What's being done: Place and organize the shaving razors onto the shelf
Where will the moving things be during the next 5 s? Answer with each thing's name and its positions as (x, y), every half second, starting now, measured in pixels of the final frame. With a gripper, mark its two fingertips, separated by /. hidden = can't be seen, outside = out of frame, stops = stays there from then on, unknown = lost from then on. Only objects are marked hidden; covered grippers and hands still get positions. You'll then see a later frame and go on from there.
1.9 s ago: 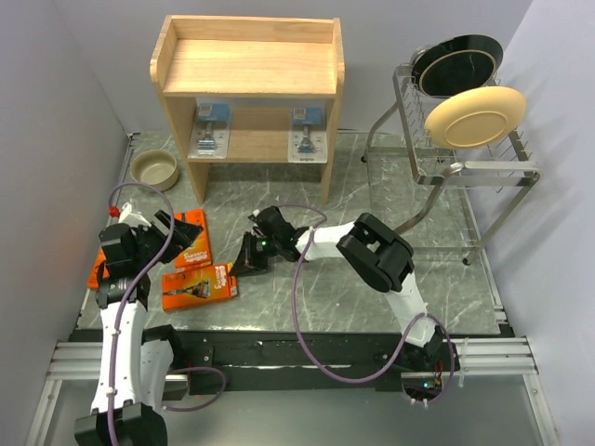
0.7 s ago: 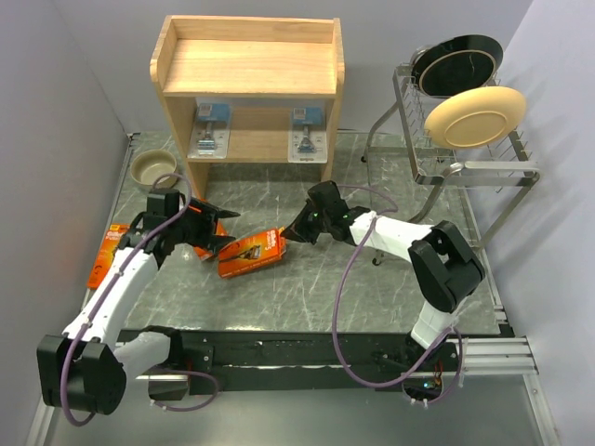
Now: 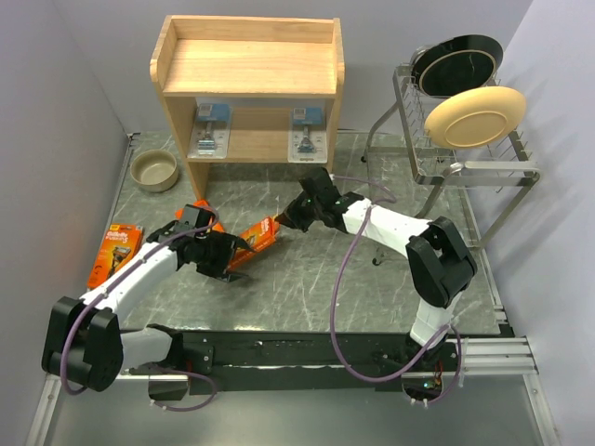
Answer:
orange razor box: (251, 244) (244, 247) (237, 258) (245, 232) (251, 192) (242, 106) (242, 74) (243, 58) (243, 62) (242, 69) (242, 71)
robot's left gripper: (246, 274)/(253, 252) (238, 268)/(242, 246) (226, 263)/(228, 250) (226, 251)/(229, 244) (241, 192)/(243, 190) (233, 100)/(234, 103) (232, 65)/(234, 67) (230, 42)/(233, 43) (216, 37)/(231, 31) (192, 15)/(218, 10) (194, 49)/(224, 44)
robot's right gripper: (277, 221)/(277, 221) (280, 246)/(280, 246) (272, 261)/(272, 261) (280, 227)/(303, 234) (294, 217)/(319, 209) (314, 206)/(338, 200) (317, 203)/(340, 196) (329, 199)/(352, 195) (325, 198)/(347, 195) (321, 199)/(342, 196) (326, 193)/(347, 191)

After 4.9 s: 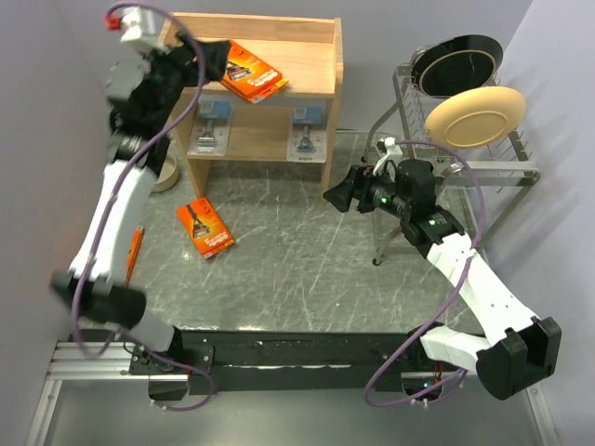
orange razor box: (242, 71) (242, 71) (242, 71) (240, 65) (229, 61) (203, 59) (203, 59) (203, 59) (204, 59) (202, 59) (191, 59)
robot's left gripper: (196, 44)/(227, 40) (229, 115)/(250, 114) (250, 115)/(261, 106) (248, 96)/(251, 90) (222, 91)/(223, 87) (163, 86)/(164, 80) (166, 91)/(168, 83) (176, 92)/(177, 85) (179, 85)/(179, 82) (175, 81)/(175, 81) (157, 81)/(157, 81)
robot's right gripper: (325, 193)/(347, 191) (328, 193)/(349, 192) (337, 196)/(358, 196) (340, 199)/(362, 199) (340, 199)/(363, 199) (340, 199)/(362, 200) (340, 199)/(362, 200) (340, 203)/(363, 203) (345, 203)/(367, 206) stops

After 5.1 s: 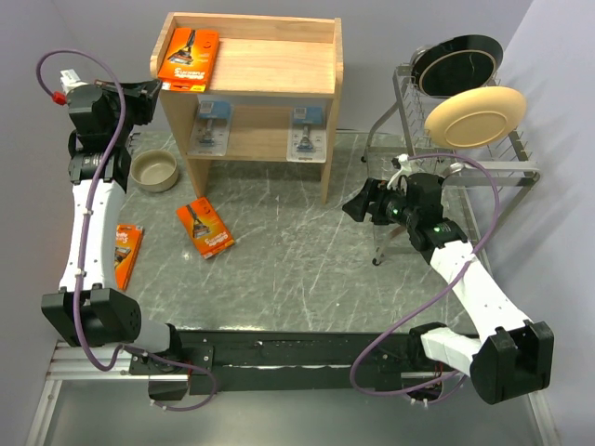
robot's left gripper: (157, 81)/(157, 81) (158, 84)/(158, 83) (158, 96)/(158, 79) (146, 168)/(169, 149) (159, 216)/(179, 192) (166, 234)/(180, 209) (174, 244)/(186, 217) (175, 245)/(186, 218) (175, 246)/(187, 219) (196, 260)/(206, 233) (207, 256)/(211, 238)
robot's right gripper: (344, 207)/(365, 208) (344, 207)/(365, 208) (344, 206)/(365, 208) (340, 216)/(362, 215) (292, 233)/(311, 218) (243, 238)/(257, 237) (228, 241)/(239, 247) (228, 242)/(236, 247) (230, 246)/(232, 246) (233, 233)/(233, 233) (237, 235)/(237, 235)

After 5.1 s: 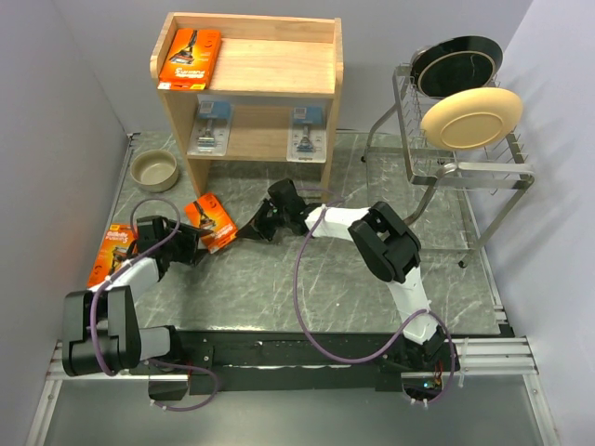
orange razor box: (212, 223) (215, 222) (231, 217) (246, 213) (252, 195) (257, 108) (278, 35) (267, 45) (264, 54) stops
robot's left gripper: (207, 249)/(211, 231) (214, 252)/(217, 233) (221, 239)/(221, 237) (223, 232)/(224, 230) (217, 217)/(218, 216) (197, 103)/(198, 101) (250, 61)/(250, 57) (248, 79)/(248, 74) (247, 89)/(248, 65) (246, 96)/(250, 59) (179, 104)/(196, 98)
robot's right gripper: (238, 235)/(238, 235) (240, 235)/(240, 235) (248, 235)/(254, 243) (299, 197)/(312, 207) (307, 209)/(320, 218) (309, 212)/(325, 218) (299, 214)/(317, 218) (301, 213)/(319, 216) (302, 212)/(320, 215) (303, 212)/(320, 216) (288, 178)/(300, 178)

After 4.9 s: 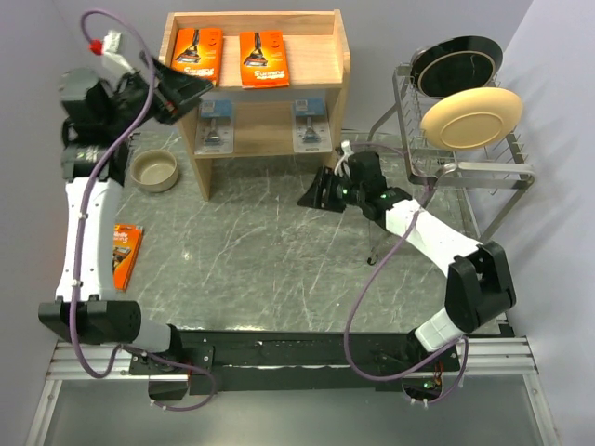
robot's left gripper: (201, 98)/(212, 82) (173, 127)/(196, 136) (164, 129)/(194, 137) (168, 133)/(196, 138) (163, 129)/(191, 132) (158, 129)/(185, 130) (154, 129)/(182, 129) (153, 130)/(180, 129) (123, 177)/(158, 168) (92, 254)/(129, 251) (108, 268)/(136, 265)
robot's right gripper: (298, 202)/(312, 204) (286, 106)/(305, 96) (270, 108)/(292, 97) (272, 99)/(292, 87) (270, 87)/(293, 74) (262, 86)/(285, 75) (257, 86)/(280, 76) (257, 85)/(280, 73) (282, 148)/(305, 130) (274, 196)/(292, 176) (264, 210)/(281, 188)

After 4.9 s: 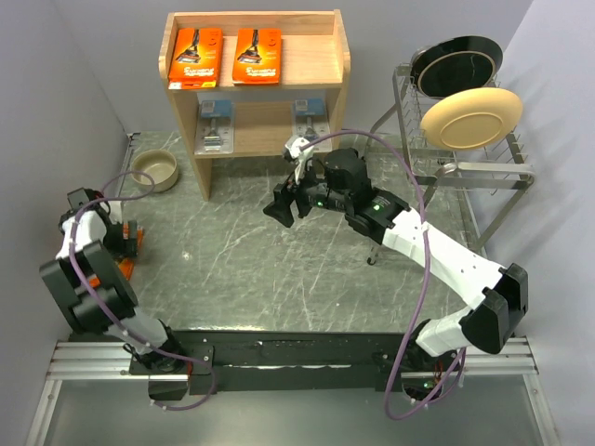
orange razor box: (115, 256) (115, 256) (146, 257) (163, 259) (165, 259) (165, 259) (163, 260) (208, 237) (215, 251) (214, 255) (218, 248)
robot's left gripper: (100, 264)/(132, 261) (120, 263)/(133, 265) (143, 264)/(148, 268) (170, 259)/(176, 269) (143, 218)/(175, 223) (147, 226)/(178, 218) (145, 232)/(174, 219) (186, 264)/(201, 242) (206, 270)/(210, 242) (208, 267)/(210, 252) (210, 254)/(210, 248)
robot's right gripper: (264, 209)/(281, 188) (269, 215)/(286, 193) (271, 217)/(287, 194) (270, 217)/(284, 195) (224, 230)/(241, 223) (201, 242)/(215, 243) (196, 254)/(198, 254) (239, 242)/(239, 242) (243, 254)/(243, 254) (238, 265)/(239, 266) (251, 241)/(265, 250)

